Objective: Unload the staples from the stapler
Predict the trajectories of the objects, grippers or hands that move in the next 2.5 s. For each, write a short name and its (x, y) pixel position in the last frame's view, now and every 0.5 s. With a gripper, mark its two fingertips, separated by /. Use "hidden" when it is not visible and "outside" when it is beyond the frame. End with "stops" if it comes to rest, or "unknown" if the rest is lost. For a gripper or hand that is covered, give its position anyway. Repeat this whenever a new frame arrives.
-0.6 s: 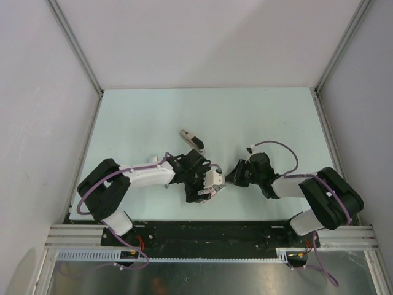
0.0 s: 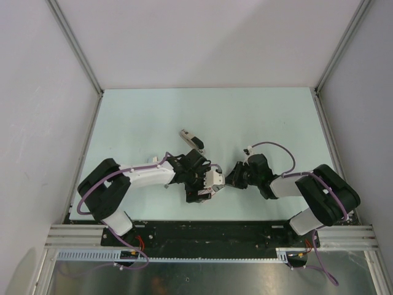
robot's right gripper: (222, 182)/(222, 182) (219, 184)/(219, 185) (215, 186)/(216, 187) (213, 188)/(215, 188) (211, 188)/(214, 189) (219, 184)/(224, 185)

